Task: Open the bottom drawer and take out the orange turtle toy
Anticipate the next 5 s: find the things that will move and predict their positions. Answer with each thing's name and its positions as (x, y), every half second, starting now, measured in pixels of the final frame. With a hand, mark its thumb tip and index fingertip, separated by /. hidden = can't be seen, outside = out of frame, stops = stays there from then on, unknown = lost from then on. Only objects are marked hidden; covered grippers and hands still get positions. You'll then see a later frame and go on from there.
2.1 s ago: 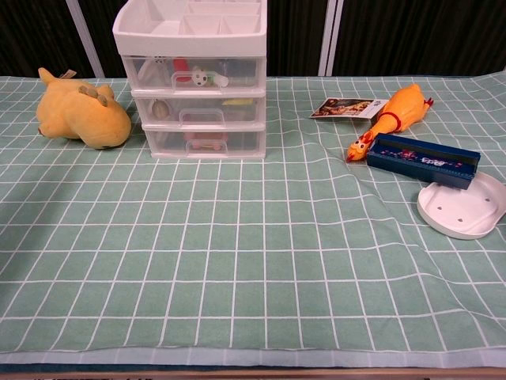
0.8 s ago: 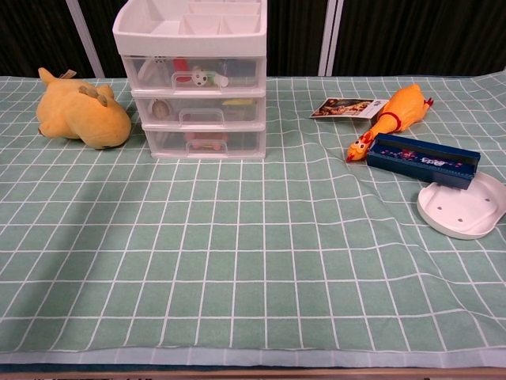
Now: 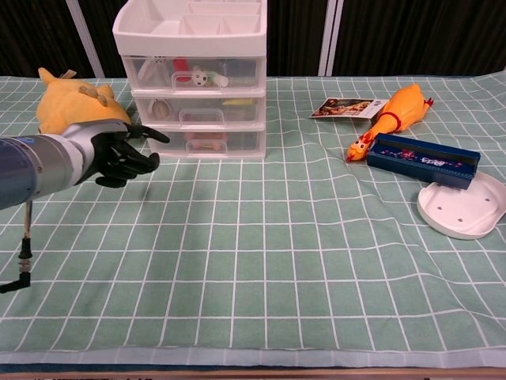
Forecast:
white plastic drawer cabinet: (198, 79) (198, 79) (198, 79) (198, 79) (200, 78) (206, 77) (211, 78) stops
clear plastic drawer: (206, 140) (206, 140) (206, 140) (207, 140) (209, 139) (213, 138) (217, 142) (220, 147) stops
orange and pink turtle toy: (206, 140) (206, 140) (206, 140) (206, 140) (208, 139) (213, 138) (216, 141) (218, 146) stops
black five-fingered robot hand: (155, 156)/(168, 141) (192, 157)/(198, 147) (210, 158)/(213, 150) (218, 160)/(221, 152) (226, 158)/(228, 151) (232, 158)/(234, 151) (235, 163)/(238, 156) (235, 173)/(240, 164) (224, 176)/(234, 166) (219, 152)/(234, 135) (202, 148)/(216, 131)

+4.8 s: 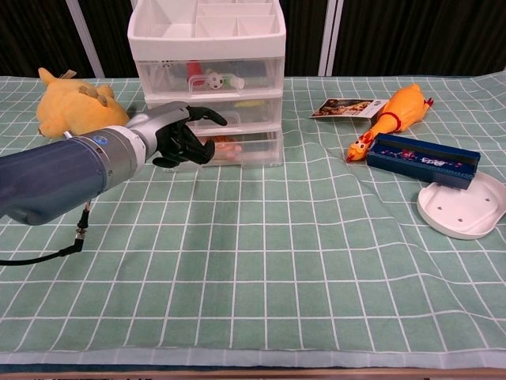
white plastic drawer cabinet: (213, 81) (213, 81) (211, 82) (205, 83) (202, 84) (198, 86) stops
clear plastic drawer: (220, 148) (220, 148) (216, 158) (208, 170) (202, 178) (197, 184) stops
orange and pink turtle toy: (218, 146) (218, 146) (213, 156) (205, 171) (200, 184) (197, 191) stops
red bottle cap: hidden hidden (187, 135) (180, 144) (174, 153) (170, 158) stops
small white box: hidden hidden (237, 135) (232, 146) (228, 155) (226, 161) stops
black five-fingered robot hand: (210, 142)/(225, 123) (189, 157)/(203, 142) (168, 165)/(185, 163) (152, 178)/(170, 178) (143, 192)/(164, 193) (147, 204)/(161, 189) (160, 179)/(174, 155) (170, 170)/(178, 153) (172, 183)/(177, 169) (176, 191)/(179, 176) (177, 190)/(179, 177)

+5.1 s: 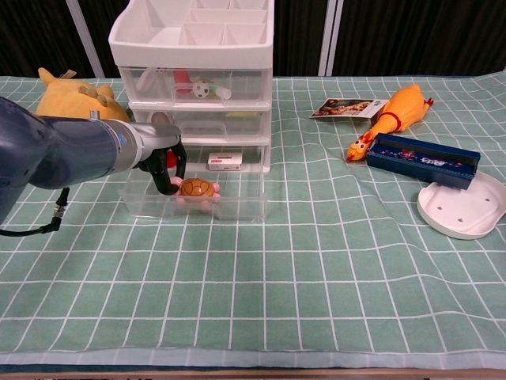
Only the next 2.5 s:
orange and pink turtle toy: (195, 191) (196, 175) (160, 190) (107, 236) (95, 248) (95, 248)
black five-fingered robot hand: (177, 189)/(179, 177) (178, 169)/(182, 158) (141, 181)/(147, 171) (86, 224)/(98, 209) (70, 222)/(88, 190) (64, 200)/(87, 152)

